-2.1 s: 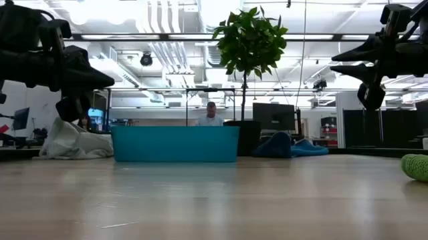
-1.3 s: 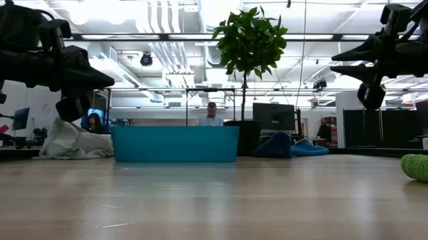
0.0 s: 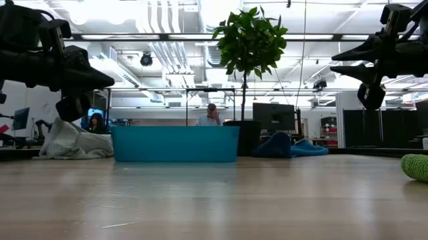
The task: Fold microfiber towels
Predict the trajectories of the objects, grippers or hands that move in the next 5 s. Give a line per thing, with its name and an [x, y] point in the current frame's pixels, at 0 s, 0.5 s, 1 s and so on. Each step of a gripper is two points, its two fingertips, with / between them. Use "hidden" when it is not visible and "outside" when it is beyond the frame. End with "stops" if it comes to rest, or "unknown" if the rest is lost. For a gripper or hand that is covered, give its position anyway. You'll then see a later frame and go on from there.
robot's left gripper: [111, 94]/[111, 94] [111, 94]/[111, 94] [111, 94]/[111, 94] [111, 94]/[111, 94] [111, 94]/[111, 94] [111, 94]/[111, 94] [112, 94]/[112, 94] [121, 42]/[121, 42] [120, 9]/[120, 9] [123, 45]/[123, 45] [117, 107]/[117, 107]
robot's right gripper: [331, 61]/[330, 69] [331, 62]/[330, 68] [331, 62]/[330, 68] [331, 61]/[330, 69] [331, 61]/[330, 68] [331, 62]/[330, 68] [331, 62]/[330, 68] [328, 46]/[327, 52] [335, 26]/[333, 32] [336, 28]/[334, 34] [342, 18]/[340, 23]

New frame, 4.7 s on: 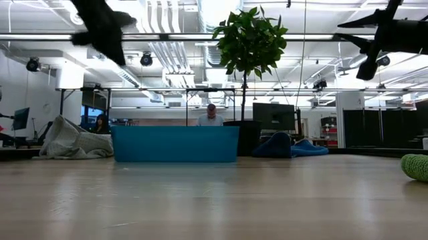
light gray waffle towel: [80, 142] [80, 142] [80, 142] [80, 142] [80, 141] [80, 139] [81, 139] [84, 141] [87, 143] [92, 143] [97, 142]
teal plastic bin: [175, 144] [175, 144] [175, 144] [170, 144] [168, 144] [168, 144] [171, 144] [176, 144] [181, 144] [193, 144] [205, 144]
robot's left gripper: [124, 73]/[124, 73] [118, 114]/[118, 114] [109, 122]/[113, 126] [102, 137]/[104, 141] [93, 138]/[93, 138] [98, 126]/[98, 126] [87, 127]/[87, 127] [105, 135]/[105, 135] [107, 134]/[107, 134] [113, 134]/[113, 134] [113, 136]/[113, 136]
robot's right gripper: [336, 28]/[335, 33] [347, 10]/[344, 16] [346, 10]/[343, 16] [348, 7]/[344, 12] outside/[349, 1] outside/[346, 3] outside outside outside outside outside

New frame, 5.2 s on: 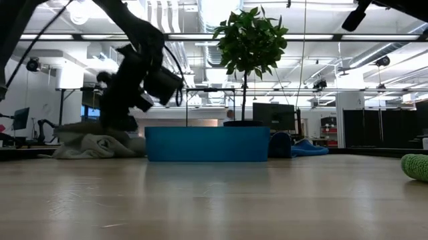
light gray waffle towel: [98, 142] [104, 126] [107, 111] [107, 98] [106, 84] [98, 76] [91, 71] [83, 77] [64, 76] [70, 69] [73, 61]
robot's left gripper: [101, 124]/[101, 124] [125, 75]/[125, 75] [126, 37]/[126, 37] [120, 13]/[120, 13] outside outside outside outside outside outside outside
robot's right gripper: outside outside outside outside [122, 2]/[130, 10] [128, 21]/[134, 26] [124, 21]/[128, 26] [118, 7]/[122, 13] [119, 20]/[121, 26] [106, 40]/[108, 47] [105, 71]/[108, 76]

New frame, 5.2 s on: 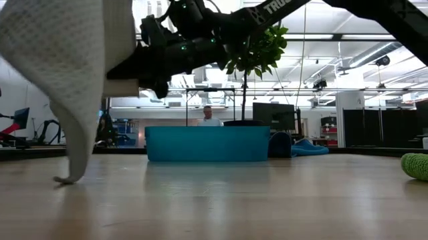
light gray waffle towel: [67, 57] [64, 63] [126, 73] [174, 72] [196, 84] [214, 100] [214, 136] [214, 163] [213, 175] [211, 178] [211, 185]
robot's left gripper: outside outside outside outside outside outside outside [63, 102]/[63, 102] [62, 153]/[62, 153] [70, 158]/[70, 158] [75, 158]/[75, 158]
robot's right gripper: [109, 74]/[110, 77] [137, 69]/[137, 69] [217, 39]/[217, 39] [274, 7]/[274, 7] outside outside outside [343, 98]/[343, 98] [319, 125]/[319, 125] [302, 145]/[302, 145] [294, 147]/[293, 148]

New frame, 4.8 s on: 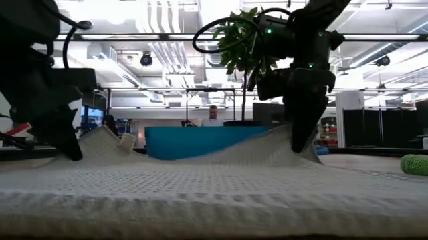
light gray waffle towel: [211, 183] [211, 188] [211, 188] [211, 188] [211, 188] [211, 188] [211, 188] [213, 181] [214, 167] [211, 170] [213, 173]
robot's left gripper: [78, 157]/[78, 157] [65, 150]/[68, 152] [61, 105]/[58, 95] outside outside outside outside outside outside outside outside
robot's right gripper: [295, 152]/[295, 152] [296, 132]/[296, 135] [296, 61]/[293, 71] [394, 74]/[380, 89] outside/[415, 59] outside outside outside outside outside [383, 147]/[368, 155]

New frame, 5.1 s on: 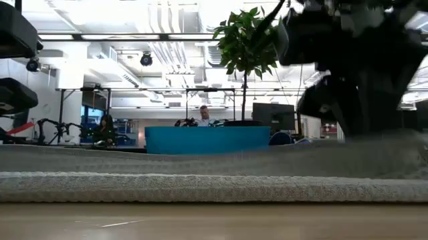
light gray waffle towel: [214, 173] [213, 181] [213, 181] [213, 181] [213, 181] [214, 161] [209, 167] [205, 173] [204, 174] [204, 174] [207, 173]
robot's left gripper: outside outside outside outside outside outside [4, 123]/[4, 123] [45, 125]/[45, 125] [46, 123]/[46, 123] [47, 121]/[47, 121] [34, 112]/[34, 112]
robot's right gripper: [377, 128]/[359, 140] [403, 100]/[378, 113] [377, 118]/[363, 127] [399, 165]/[385, 171] [379, 162]/[378, 162] [413, 69]/[413, 69] [362, 112]/[362, 112] [328, 112]/[326, 114] [349, 166]/[343, 171] [357, 163]/[356, 163] [345, 114]/[344, 114]

